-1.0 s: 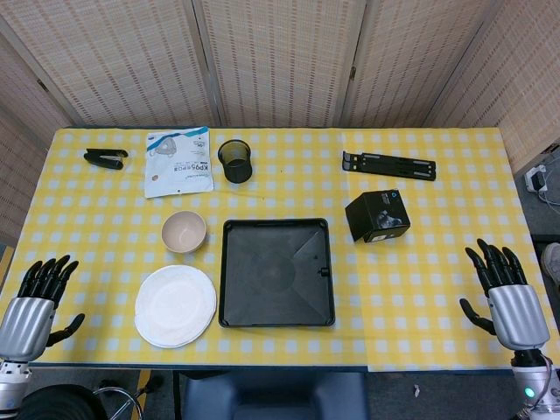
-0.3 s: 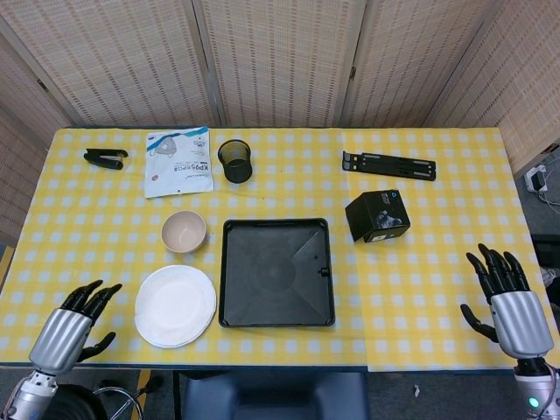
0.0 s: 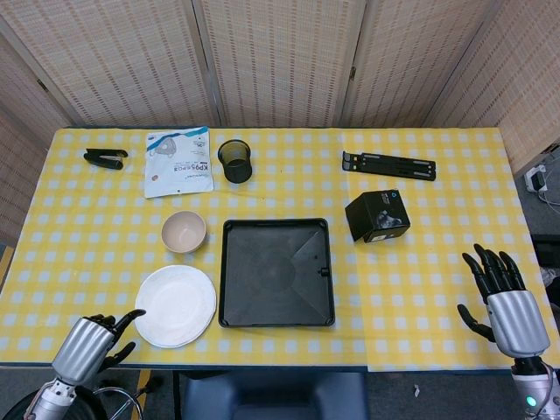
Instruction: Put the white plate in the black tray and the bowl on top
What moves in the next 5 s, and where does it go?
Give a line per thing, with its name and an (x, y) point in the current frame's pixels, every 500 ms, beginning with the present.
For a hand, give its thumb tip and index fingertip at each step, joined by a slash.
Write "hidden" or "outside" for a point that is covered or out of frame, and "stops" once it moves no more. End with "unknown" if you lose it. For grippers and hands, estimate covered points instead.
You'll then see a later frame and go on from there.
white plate: (175, 306) (175, 306) (175, 306) (175, 306) (176, 304) (174, 297) (164, 287) (156, 279) (192, 276) (244, 275) (269, 270)
left robot hand: (134, 344)/(144, 312) (157, 354)/(161, 339) (165, 357)/(172, 339) (166, 350)/(172, 332) (168, 346)/(172, 331) (162, 335)/(165, 325) (147, 317)/(149, 310) (137, 305)/(138, 298) (173, 299)/(175, 292) (226, 294)/(230, 287) (251, 291)/(256, 284)
right robot hand: (459, 305)/(464, 254) (458, 304)/(461, 253) (456, 306)/(458, 255) (458, 304)/(460, 253) (457, 304)/(458, 252) (455, 305)/(457, 253) (454, 307)/(454, 255) (453, 309)/(453, 257) (458, 310)/(460, 257) (470, 306)/(477, 253) (490, 304)/(503, 250)

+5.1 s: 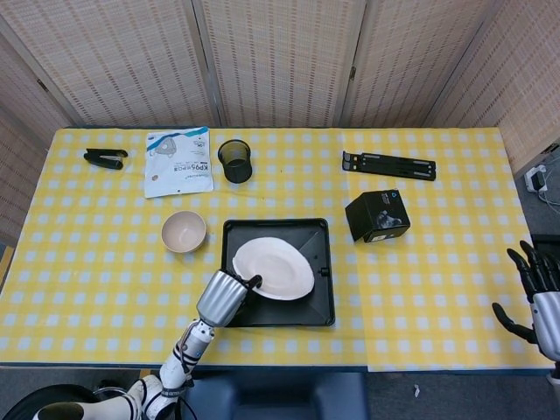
beige bowl: (184, 232) (184, 232) (184, 232) (184, 232) (184, 232) (185, 232) (194, 230) (212, 237) (259, 262) (281, 270) (285, 271)
left robot hand: (255, 291)/(260, 283) (258, 300)/(268, 278) (240, 295)/(251, 263) (214, 278)/(222, 250) (196, 260)/(202, 240) (187, 252)/(190, 236) (188, 251)/(189, 241) (205, 259)/(207, 250) (247, 284)/(251, 274) (269, 290)/(274, 278) (270, 291)/(280, 270)
right robot hand: (494, 304)/(508, 249) (499, 304)/(514, 249) (496, 306)/(509, 252) (489, 308)/(499, 254) (487, 307)/(497, 253) (486, 304)/(497, 250) (485, 304)/(494, 250) (483, 306)/(492, 252) (487, 309)/(499, 255) (501, 311)/(516, 255) (504, 308)/(521, 254)

